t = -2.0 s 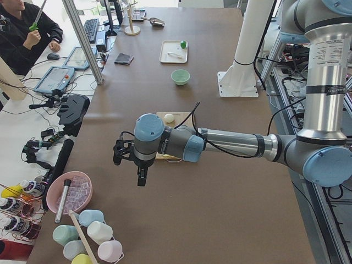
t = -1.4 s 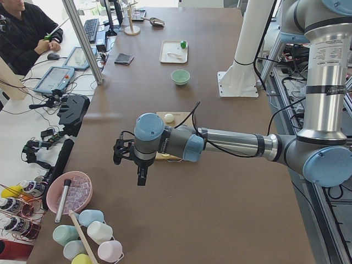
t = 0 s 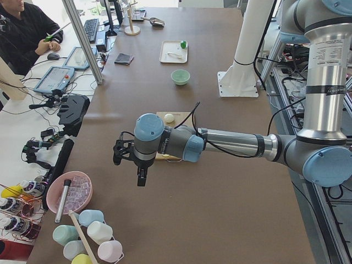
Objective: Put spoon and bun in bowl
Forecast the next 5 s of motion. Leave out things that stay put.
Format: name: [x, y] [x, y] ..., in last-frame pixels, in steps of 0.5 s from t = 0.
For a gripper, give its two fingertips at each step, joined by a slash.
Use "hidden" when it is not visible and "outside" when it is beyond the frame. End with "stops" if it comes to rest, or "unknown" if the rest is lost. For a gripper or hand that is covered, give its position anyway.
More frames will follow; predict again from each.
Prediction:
left gripper: [141, 186]/[142, 183] [141, 186]/[142, 183] [137, 177]/[138, 174] [131, 162]/[132, 159] [129, 151]/[131, 149] [128, 141]/[130, 138] [130, 137]/[132, 134] [133, 133]/[134, 130] [134, 130]/[136, 128] stops
right gripper: outside outside outside outside outside [167, 37]/[167, 35] [169, 44]/[169, 42] [172, 51]/[172, 49] [173, 55]/[173, 53] stops

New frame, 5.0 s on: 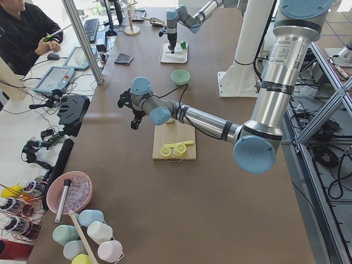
white spoon: [175, 53] [175, 53] [175, 53] [174, 54] [175, 55] hidden hidden hidden hidden hidden [174, 76]
white round bun: [169, 118] [169, 118] [169, 118] [169, 117] [170, 113] [169, 106] [166, 96] [163, 86] [168, 79] [172, 72] [176, 70]
left gripper: [134, 130]/[135, 127] [144, 128]/[146, 124] [154, 125]/[156, 122] [163, 122]/[165, 118] [166, 116]/[168, 112] [167, 108]/[168, 104] [165, 99]/[166, 95] [163, 89]/[164, 86] [168, 82]/[168, 79] [172, 75]/[173, 71] [173, 73]/[174, 70]
right gripper: [173, 53]/[173, 52] [172, 54]/[172, 52] [170, 54]/[170, 52] [170, 55]/[170, 53] [171, 55]/[171, 54] [171, 59]/[171, 57] [172, 66]/[172, 64] [173, 73]/[173, 71] [170, 62]/[170, 60] [168, 51]/[168, 49] [165, 41]/[165, 39]

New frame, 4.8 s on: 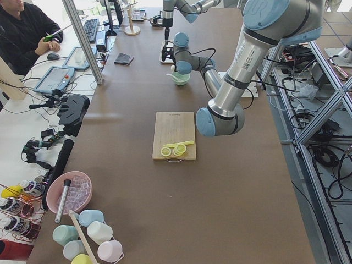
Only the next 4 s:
white round bun: [174, 68] [177, 73] [180, 77] stops
left gripper: [175, 71]/[175, 68] [171, 75]/[172, 72] [167, 80]/[169, 77] [157, 100]/[159, 97] [140, 138]/[142, 135] [123, 175]/[125, 172] [128, 179]/[130, 176] [134, 181]/[136, 178] [137, 183]/[139, 179]
right gripper: [166, 45]/[166, 43] [164, 37]/[164, 35] [161, 30]/[161, 28] [160, 26]/[160, 24] outside outside outside outside outside

